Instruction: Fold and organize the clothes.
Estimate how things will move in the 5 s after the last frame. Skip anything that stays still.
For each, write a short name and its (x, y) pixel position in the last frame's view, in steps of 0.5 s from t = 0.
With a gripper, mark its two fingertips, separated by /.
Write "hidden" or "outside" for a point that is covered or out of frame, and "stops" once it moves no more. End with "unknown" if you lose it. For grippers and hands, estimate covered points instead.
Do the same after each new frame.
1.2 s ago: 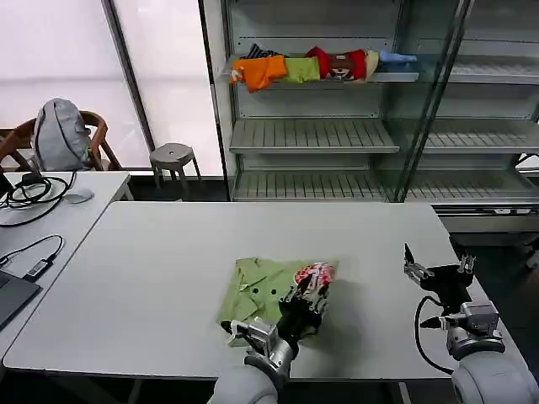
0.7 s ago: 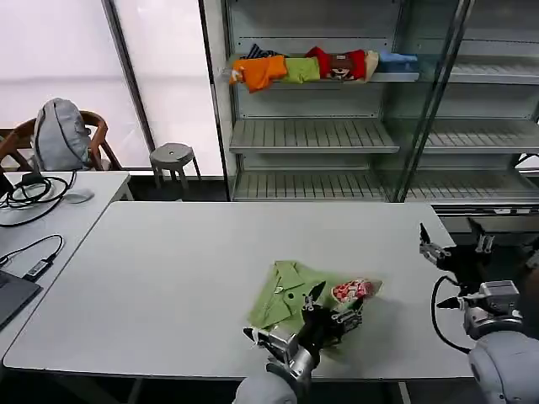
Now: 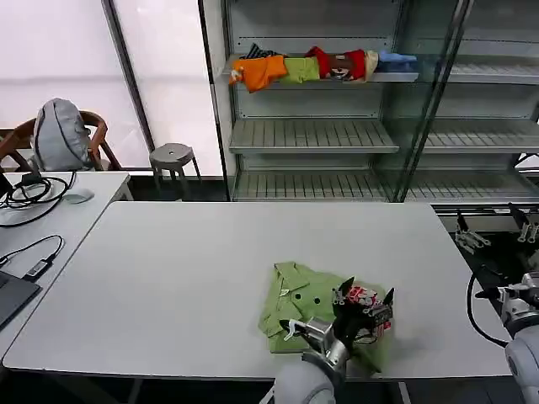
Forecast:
green shirt with red print: (326, 316) (326, 316) (326, 316) (326, 316) (326, 316) (326, 315) (314, 311) (291, 304) (281, 301) stops
robot's left gripper: (353, 283)/(386, 293) (334, 256)/(366, 263) (222, 222)/(253, 230) (136, 217)/(171, 224) (103, 217)/(141, 223) (98, 220)/(136, 226) (97, 224)/(135, 230) (91, 225)/(130, 231) (88, 227)/(127, 233) (94, 224)/(133, 230) (114, 219)/(151, 226)
robot's right gripper: (458, 210)/(501, 204) (462, 210)/(506, 204) (425, 236)/(463, 230) (364, 268)/(395, 256) (329, 304)/(353, 286) (324, 319)/(345, 299) (325, 320)/(345, 301) (299, 313)/(317, 293) (262, 296)/(280, 275) (263, 274)/(283, 254) (324, 236)/(351, 223)

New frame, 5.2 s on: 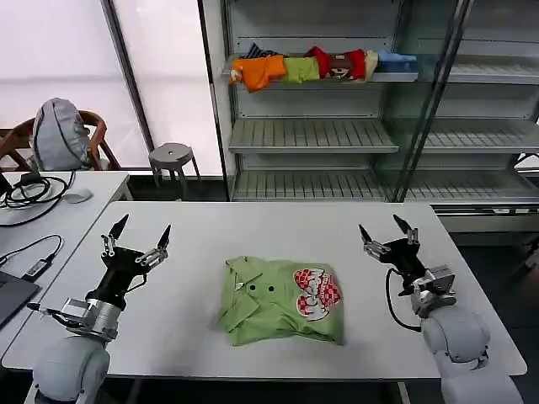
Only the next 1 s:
robot's left gripper: (125, 217)/(161, 226) (136, 211)/(171, 220) (138, 209)/(174, 219)
robot's right gripper: (350, 227)/(379, 217) (380, 223)/(411, 216) (393, 219)/(425, 212)

